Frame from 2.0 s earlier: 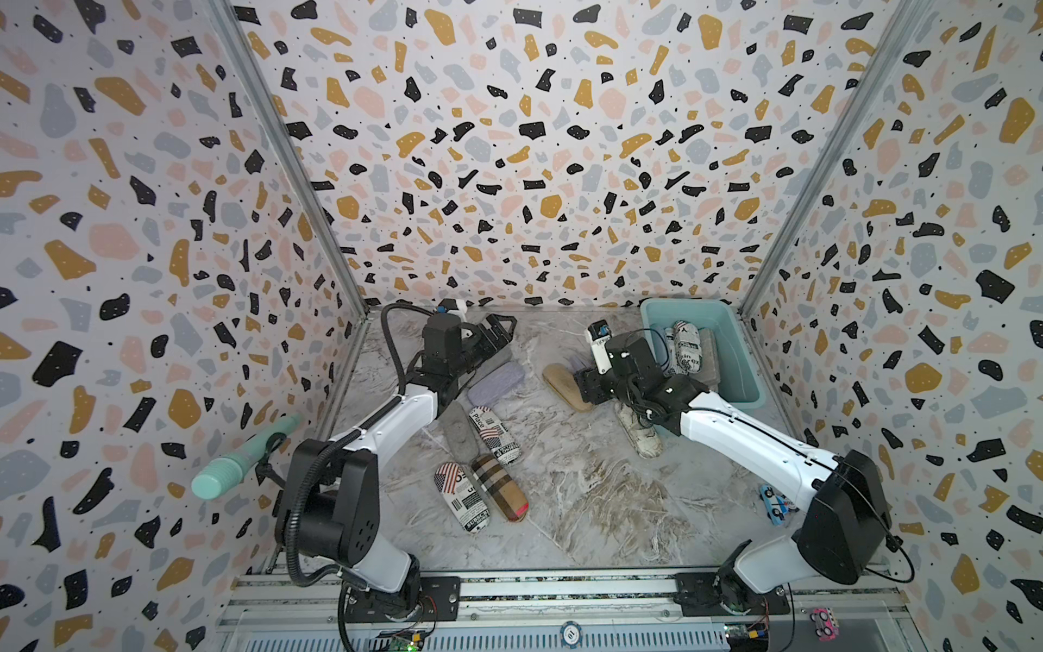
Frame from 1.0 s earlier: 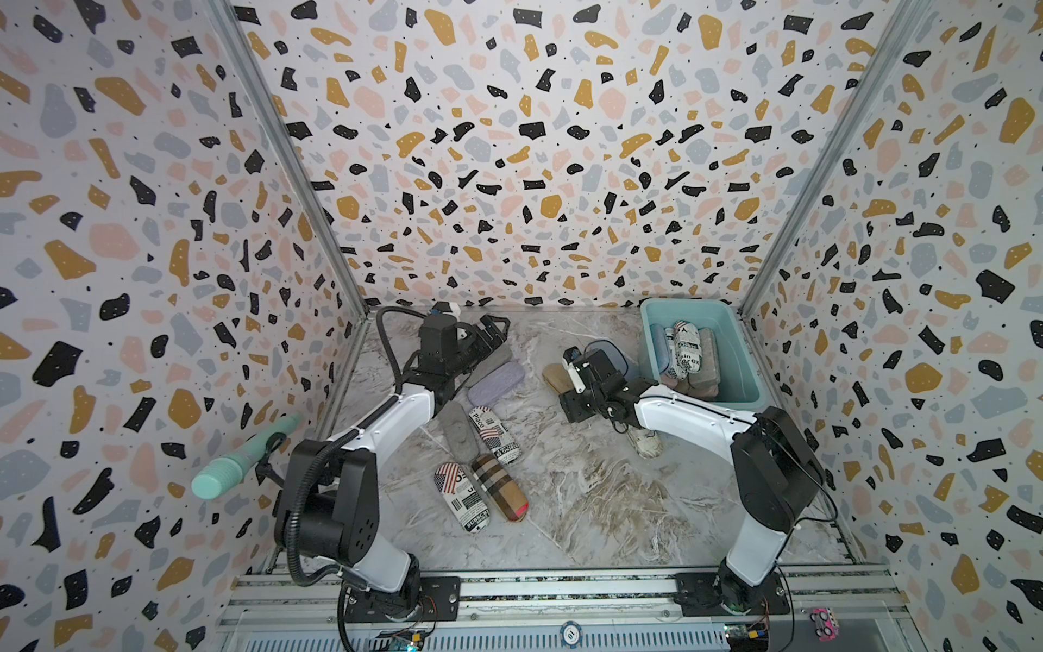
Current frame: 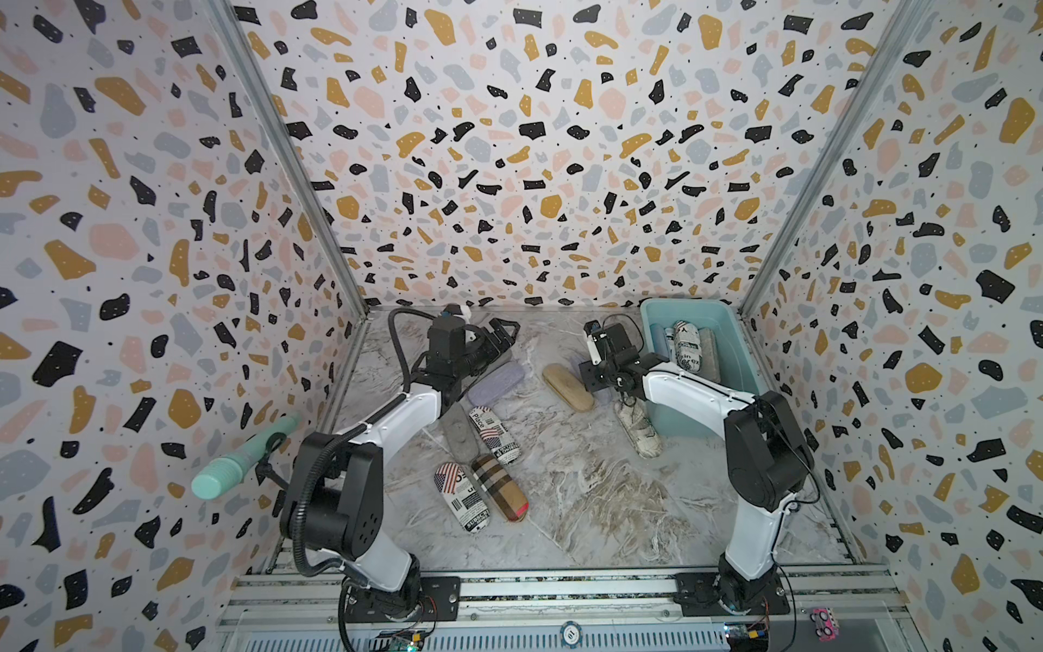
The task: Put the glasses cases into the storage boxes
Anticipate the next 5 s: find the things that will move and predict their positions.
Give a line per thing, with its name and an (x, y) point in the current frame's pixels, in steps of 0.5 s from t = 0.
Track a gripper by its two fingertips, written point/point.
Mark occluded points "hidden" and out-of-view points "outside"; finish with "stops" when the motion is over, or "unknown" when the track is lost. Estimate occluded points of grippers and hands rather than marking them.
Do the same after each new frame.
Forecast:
lavender glasses case: (592, 373) (592, 373) (592, 373) (593, 371) (603, 361) (641, 316) (711, 314) (713, 334) (705, 339) stops
robot's left gripper: (497, 348)/(520, 326) (509, 353)/(532, 333) (514, 356)/(538, 338) (514, 356)/(538, 338) (514, 356)/(538, 338) (532, 359)/(557, 345) (541, 361)/(566, 348) (541, 361)/(566, 348) (541, 361)/(566, 348) (531, 357)/(559, 345) (462, 369)/(498, 355)
robot's right gripper: (583, 373)/(602, 367) (582, 369)/(605, 363) (582, 374)/(600, 369) (584, 375)/(596, 371) (584, 353)/(597, 350) (617, 317)/(632, 315) (714, 306)/(730, 309) (708, 332)/(727, 335) (684, 326)/(710, 328) (629, 333)/(656, 331) (562, 404)/(586, 390)

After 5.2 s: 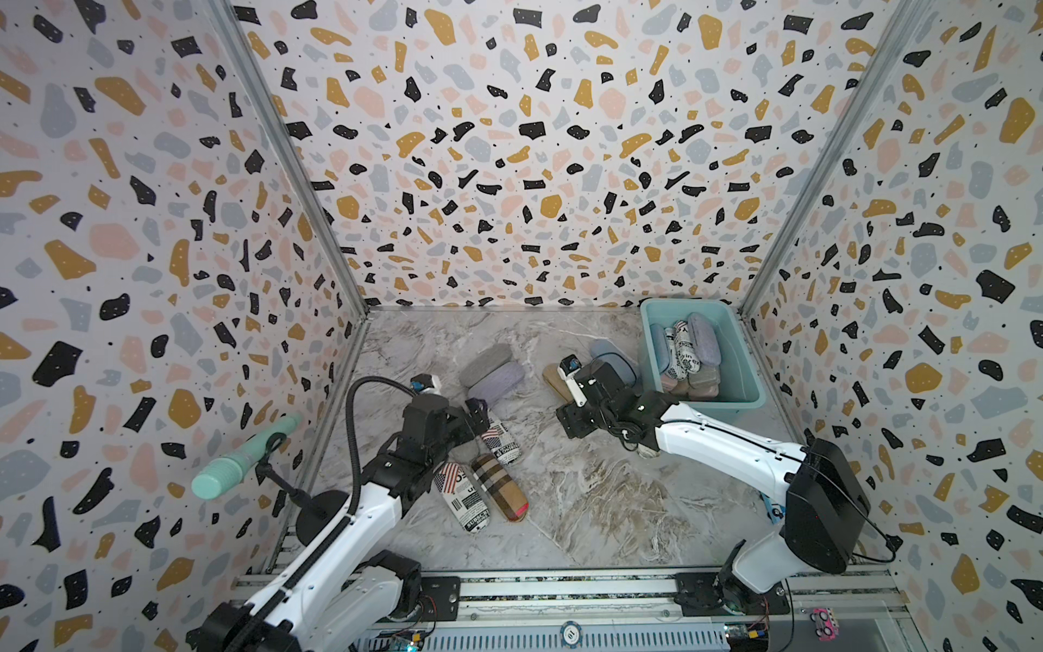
flag and newspaper print glasses case: (461, 496) (461, 496) (461, 496) (462, 498) (462, 496) (461, 487) (491, 427) (505, 414) (511, 409) (512, 409) (548, 380)
robot's left gripper: (446, 419)/(483, 403) (424, 446)/(461, 425) (427, 480)/(462, 461) (433, 493)/(465, 476) (440, 487)/(465, 474) (442, 464)/(467, 453) (476, 401)/(499, 392) (500, 379)/(519, 370) (504, 384)/(522, 375) (499, 382)/(529, 369) (459, 374)/(493, 356)
robot's right gripper: (558, 415)/(586, 400) (596, 417)/(626, 408) (596, 407)/(627, 399) (598, 413)/(629, 404) (595, 416)/(624, 408) (588, 421)/(615, 411) (553, 426)/(569, 413) (522, 435)/(536, 423) (518, 425)/(525, 420) (518, 427)/(525, 423) (546, 400)/(554, 397)

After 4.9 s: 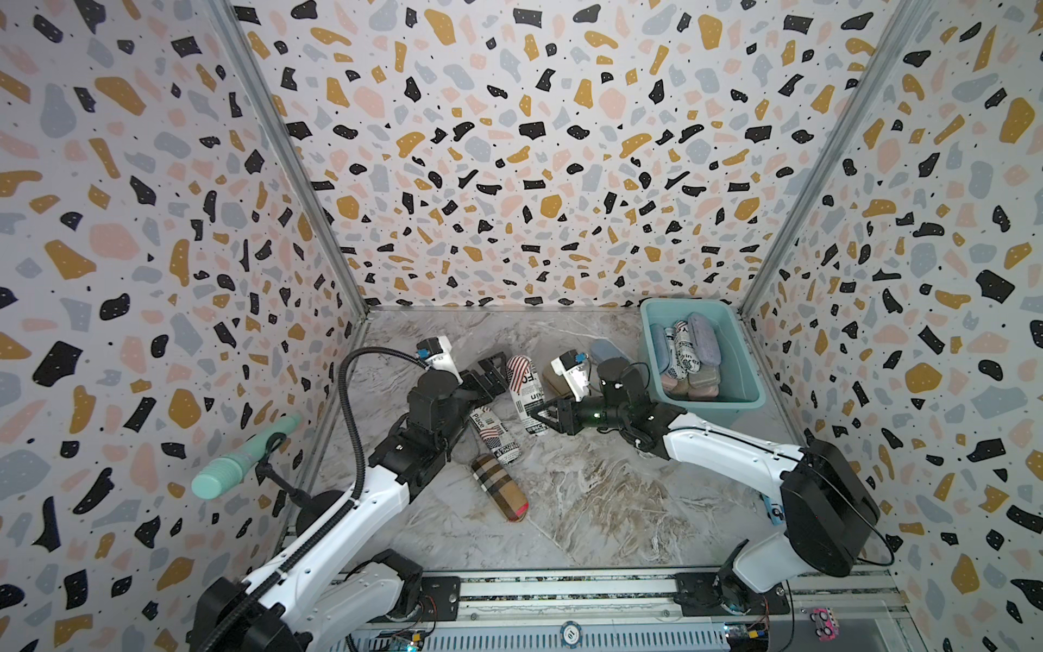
flag and newspaper print glasses case: (526, 394) (604, 353) (675, 331) (667, 346) stops
robot's left gripper: (468, 371)/(502, 355) (456, 393)/(491, 375) (466, 398)/(501, 382) (469, 403)/(504, 387) (467, 405)/(503, 389) (441, 415)/(479, 397) (431, 424)/(471, 408) (425, 434)/(464, 421) (432, 429)/(466, 417) stops
robot's right gripper: (532, 412)/(540, 409) (634, 351)/(644, 352) (668, 338)/(679, 341) (656, 346)/(674, 350) (672, 332)/(692, 336) (608, 376)/(631, 371) (597, 397)/(621, 389) (584, 407)/(610, 395) (579, 412)/(605, 400) stops

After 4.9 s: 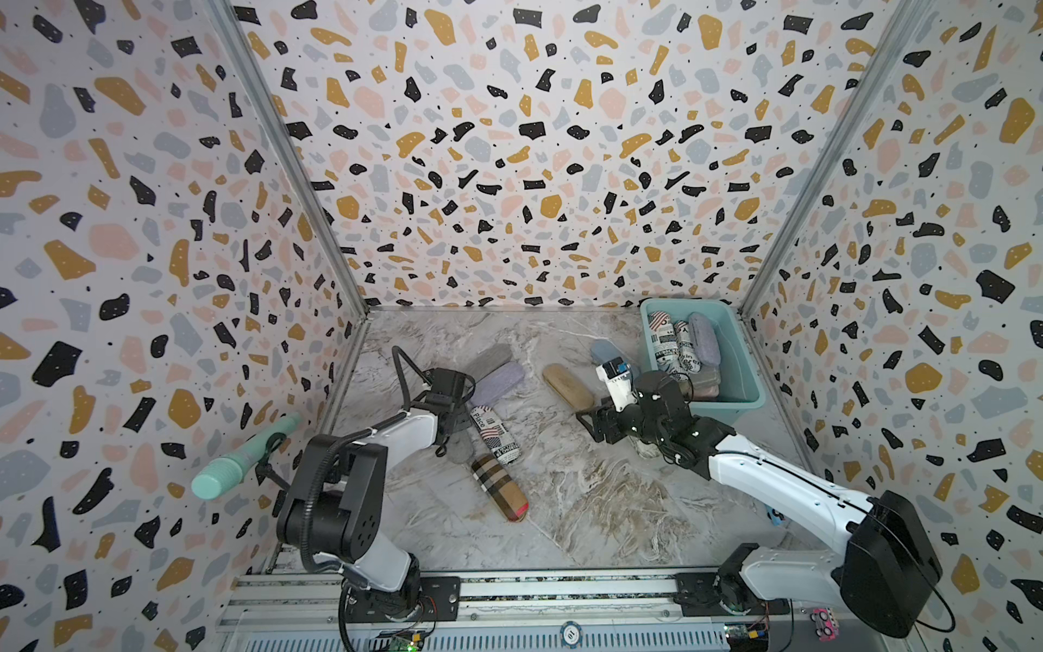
grey glasses case: (458, 432) (465, 418) (492, 409) (512, 403) (521, 405) (528, 411) (534, 411) (567, 387) (619, 348) (683, 319) (690, 336)
robot's left gripper: (435, 425)/(460, 415) (437, 399)/(461, 389) (477, 394)/(500, 388) (494, 388)/(515, 381) (512, 385)/(531, 377) (528, 399)/(546, 391) (524, 398)/(553, 387) (492, 388)/(526, 375) (456, 405)/(493, 386) (452, 417)/(489, 398) (453, 420)/(490, 401)
robot's right gripper: (577, 415)/(600, 403) (574, 416)/(597, 404) (569, 417)/(592, 404) (560, 420)/(585, 406) (543, 432)/(562, 414) (538, 428)/(551, 418) (539, 429)/(547, 422) (549, 422)/(557, 416) (603, 375)/(613, 373) (684, 326)/(695, 328) (681, 345)/(699, 348)

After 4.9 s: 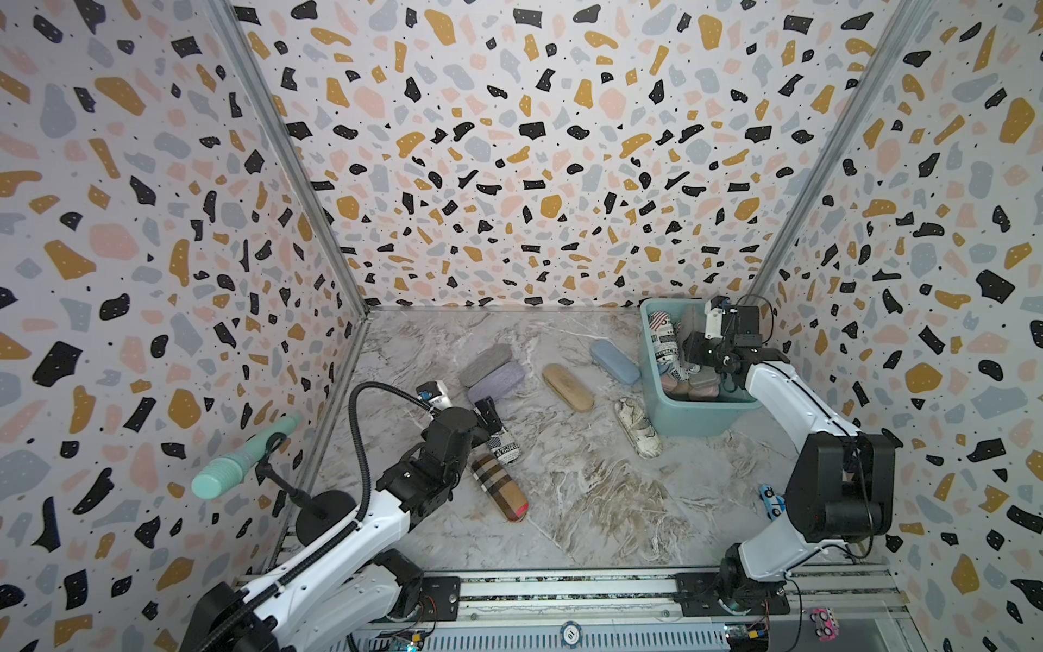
robot's left gripper: (451, 419)/(489, 399) (456, 422)/(493, 404) (453, 427)/(491, 409) (450, 431)/(491, 415) (452, 440)/(494, 426) (457, 443)/(498, 431) (468, 427)/(506, 418) (471, 423)/(507, 417) (477, 417)/(503, 412) (475, 410)/(506, 404) (476, 420)/(501, 416)
robot's right gripper: (684, 343)/(699, 346) (677, 337)/(701, 342) (642, 362)/(673, 362) (617, 379)/(649, 375) (615, 380)/(647, 375) (614, 381)/(646, 376) (607, 387)/(640, 380) (606, 389)/(640, 382) (606, 393)/(639, 385) stops

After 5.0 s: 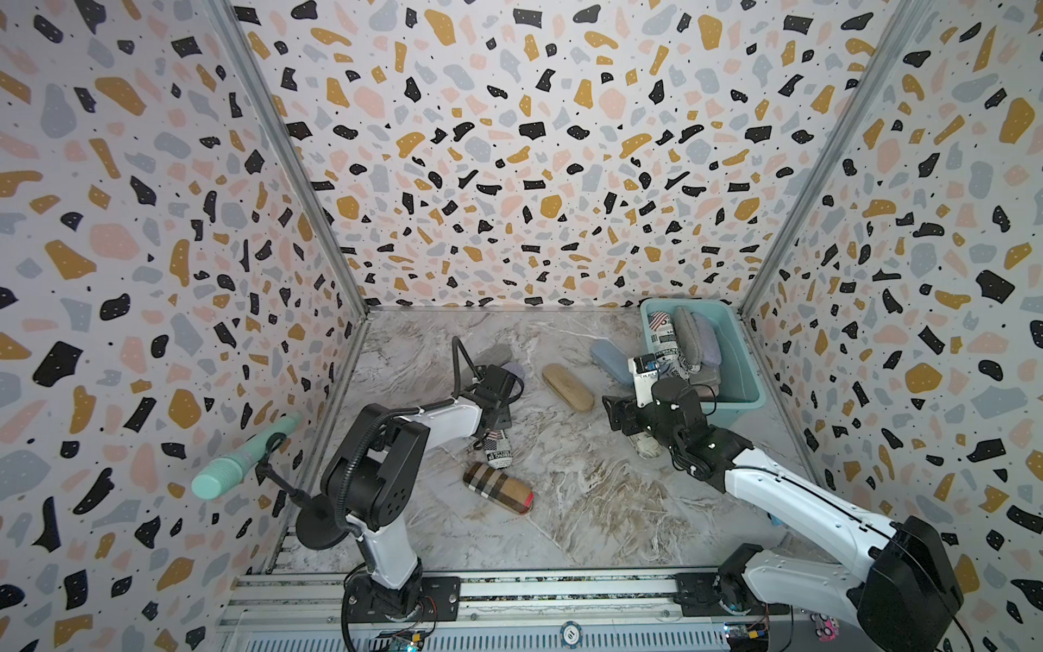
brown plaid glasses case: (499, 487) (497, 486) (497, 486) (495, 496) (496, 508) (500, 511) (503, 515) (504, 515) (504, 515) (519, 490) (539, 459)
robot's left gripper: (476, 420)/(501, 416) (479, 415)/(500, 411) (470, 423)/(507, 421) (464, 468)/(507, 467) (467, 489)/(509, 483) (477, 496)/(518, 488) (492, 496)/(535, 491) (476, 510)/(517, 512) (481, 519)/(513, 526) (483, 521)/(515, 529) (500, 500)/(527, 506)

